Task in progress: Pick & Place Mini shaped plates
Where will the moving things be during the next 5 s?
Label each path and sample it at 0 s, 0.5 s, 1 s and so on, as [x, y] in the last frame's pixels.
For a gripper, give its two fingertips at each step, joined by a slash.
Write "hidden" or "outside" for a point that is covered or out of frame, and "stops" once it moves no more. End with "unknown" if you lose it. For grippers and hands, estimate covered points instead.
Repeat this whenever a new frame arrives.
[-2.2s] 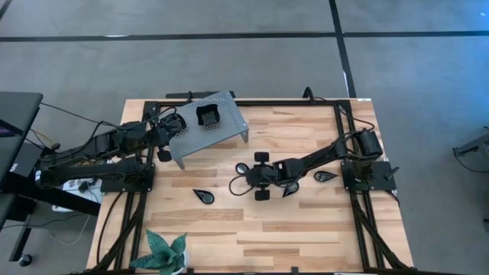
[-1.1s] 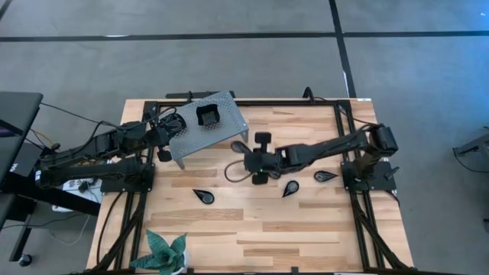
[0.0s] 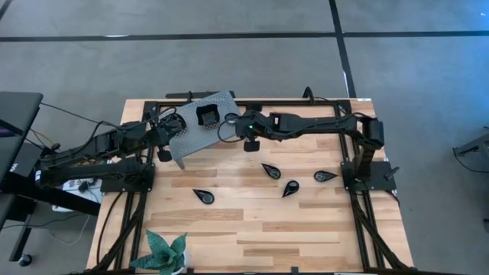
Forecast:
robot's right gripper: [240, 125]/[240, 124] [237, 129]/[238, 124] [238, 173]/[237, 168] [225, 198]/[222, 190] [253, 172]/[252, 165] [258, 168]/[258, 163] [261, 160]/[261, 154] [260, 168]/[260, 162] [270, 159]/[271, 153] [278, 166]/[279, 160] [276, 175]/[276, 169]

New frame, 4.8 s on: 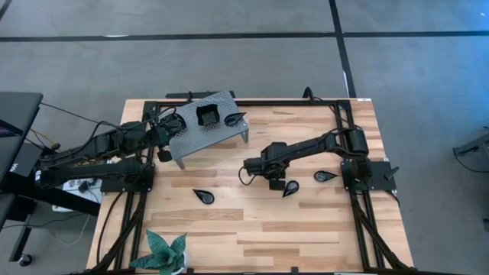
black teardrop mini plate: hidden hidden hidden hidden hidden hidden hidden [241, 150] [238, 137] [238, 132] [240, 130]
robot's right gripper: [278, 170]/[279, 164] [273, 182]/[273, 176] [273, 178]/[272, 172] [268, 171]/[267, 166] [273, 169]/[271, 164] [271, 168]/[270, 166] [269, 172]/[269, 172] [247, 140]/[247, 140] [236, 118]/[236, 118] stops

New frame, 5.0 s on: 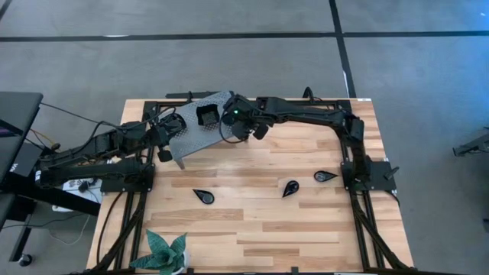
black teardrop mini plate: [240, 130] [237, 125] [235, 119] stops
robot's left gripper: [178, 127]/[179, 131] [178, 128]/[179, 131] [178, 128]/[179, 131] [178, 128]/[179, 131] [181, 132]/[182, 136] [190, 174]/[190, 175] [195, 195]/[195, 195] [193, 195]/[193, 195] [201, 186]/[201, 186] [211, 187]/[211, 187] [203, 180]/[203, 181]
robot's right gripper: [238, 119]/[238, 119] [240, 116]/[240, 116] [240, 119]/[238, 117] [230, 146]/[228, 142] [226, 185]/[223, 182] [224, 187]/[221, 184] [223, 188]/[221, 184] [227, 197]/[224, 192] [240, 203]/[238, 198] [244, 209]/[242, 204] [243, 208]/[242, 203]

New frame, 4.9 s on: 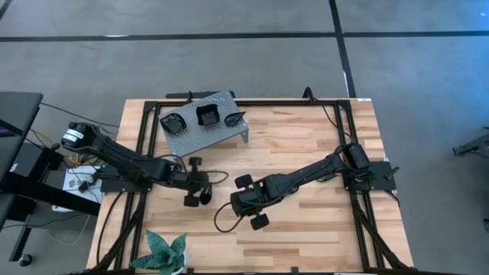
black teardrop mini plate: [206, 195] [206, 195] [207, 194] [209, 194] [211, 193] [212, 192] [212, 192] [212, 192] [215, 192] [217, 192] [219, 193]
robot's left gripper: [208, 183]/[208, 183] [201, 186]/[201, 186] [210, 188]/[210, 188] [201, 194]/[201, 194] [198, 191]/[198, 191] [212, 187]/[212, 187] [215, 194]/[215, 196] [213, 196]/[213, 202] [213, 198]/[213, 199] stops
robot's right gripper: [243, 208]/[242, 203] [240, 208]/[238, 204] [246, 207]/[244, 203] [250, 202]/[249, 198] [249, 201]/[248, 197] [248, 201]/[247, 198] [246, 201]/[245, 197] [246, 201]/[245, 198] [243, 201]/[242, 198] [234, 205]/[232, 201] [228, 201]/[225, 193]

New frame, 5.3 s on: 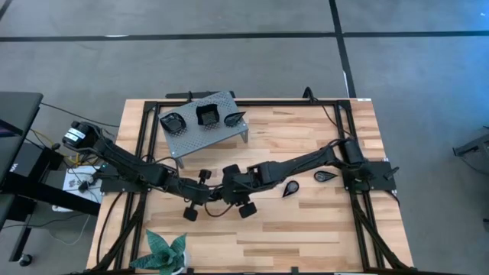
black teardrop mini plate: [219, 192] [219, 192] [228, 192] [235, 171] [241, 147] [246, 136] [241, 130] [238, 126] [235, 120] stops
robot's left gripper: [216, 200]/[216, 200] [217, 200]/[217, 200] [219, 195]/[218, 199] [219, 180]/[219, 184] [216, 177]/[216, 181] stops
robot's right gripper: [229, 199]/[227, 192] [228, 194]/[228, 192] [234, 194]/[234, 194] [251, 168]/[251, 168] [252, 124]/[252, 123] [247, 124]/[247, 123] [240, 120]/[240, 120] [239, 122]/[239, 121] [240, 120]/[238, 118] [252, 144]/[250, 141] [292, 175]/[291, 172]

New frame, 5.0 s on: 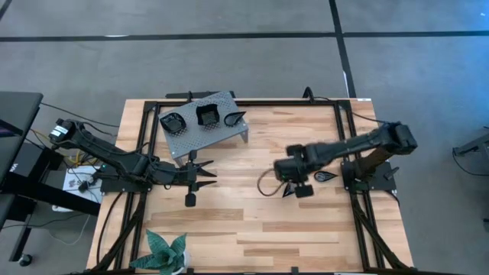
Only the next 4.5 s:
robot's right gripper: [292, 175]/[291, 172] [280, 191]/[280, 188] [294, 201]/[294, 198] [284, 196]/[284, 193] [273, 194]/[273, 191] [280, 199]/[280, 197] [306, 199]/[306, 197] [297, 197]/[297, 194] stops

